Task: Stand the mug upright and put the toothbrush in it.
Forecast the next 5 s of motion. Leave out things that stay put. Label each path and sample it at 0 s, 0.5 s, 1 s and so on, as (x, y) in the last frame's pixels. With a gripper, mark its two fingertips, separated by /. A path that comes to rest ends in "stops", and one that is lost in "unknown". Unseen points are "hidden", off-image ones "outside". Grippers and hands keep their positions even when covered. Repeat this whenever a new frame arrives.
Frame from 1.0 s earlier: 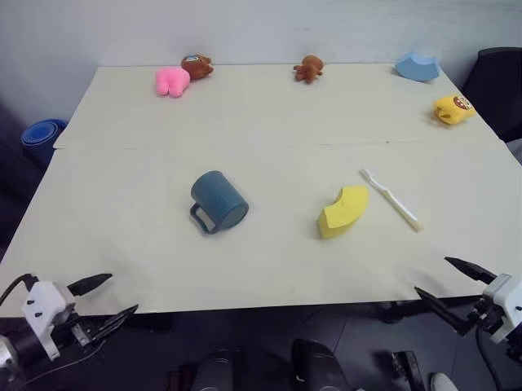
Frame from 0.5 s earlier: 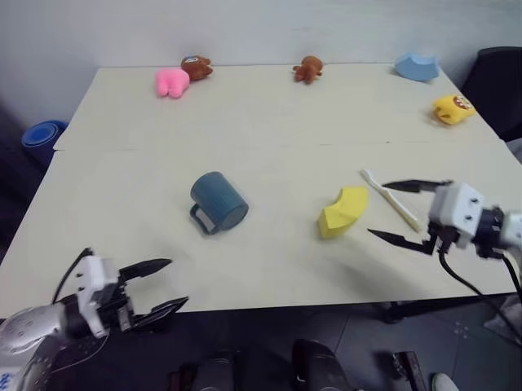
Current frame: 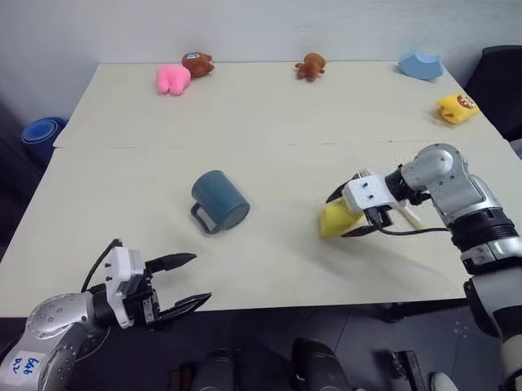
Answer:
yellow curved foam block: (343, 211) (359, 178) (475, 198) (478, 204) (483, 210) (488, 214) stops
blue mug: (219, 201) (219, 201) (210, 203) (214, 203) (221, 201) (225, 201) (226, 200) (238, 203) (270, 181) (305, 201) (314, 217)
left gripper: (197, 256)/(211, 294) (221, 244)/(236, 286) (259, 231)/(271, 279) (157, 226)/(182, 255) (77, 274)/(112, 283) (136, 244)/(159, 253) (188, 223)/(197, 234) (226, 201)/(225, 216) (255, 154)/(254, 163) (290, 167)/(289, 175) (266, 170)/(282, 197)
right gripper: (326, 201)/(341, 236) (357, 161)/(346, 192) (458, 184)/(450, 201) (467, 182)/(446, 215) (368, 222)/(352, 268) (373, 217)/(353, 260) (377, 211)/(354, 253) (388, 207)/(361, 249) (401, 214)/(371, 253) (412, 218)/(378, 255) (442, 223)/(403, 257)

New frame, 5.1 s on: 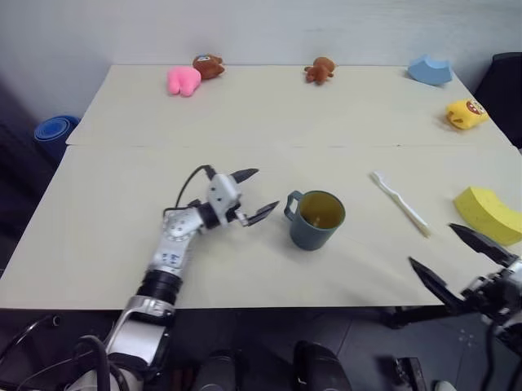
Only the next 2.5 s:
yellow curved foam block: (491, 216) (482, 210) stops
white toothbrush: (401, 204) (392, 200) (396, 200) (396, 200) (358, 192) (314, 185)
left gripper: (259, 169)/(279, 201) (205, 226)/(210, 263) (226, 231)/(232, 271) (228, 234)/(235, 275) (236, 229)/(244, 271) (246, 224)/(255, 266)
right gripper: (449, 224)/(409, 257) outside (414, 190)/(387, 211) (391, 194)/(384, 200) (358, 189)/(354, 195) (321, 181)/(316, 191)

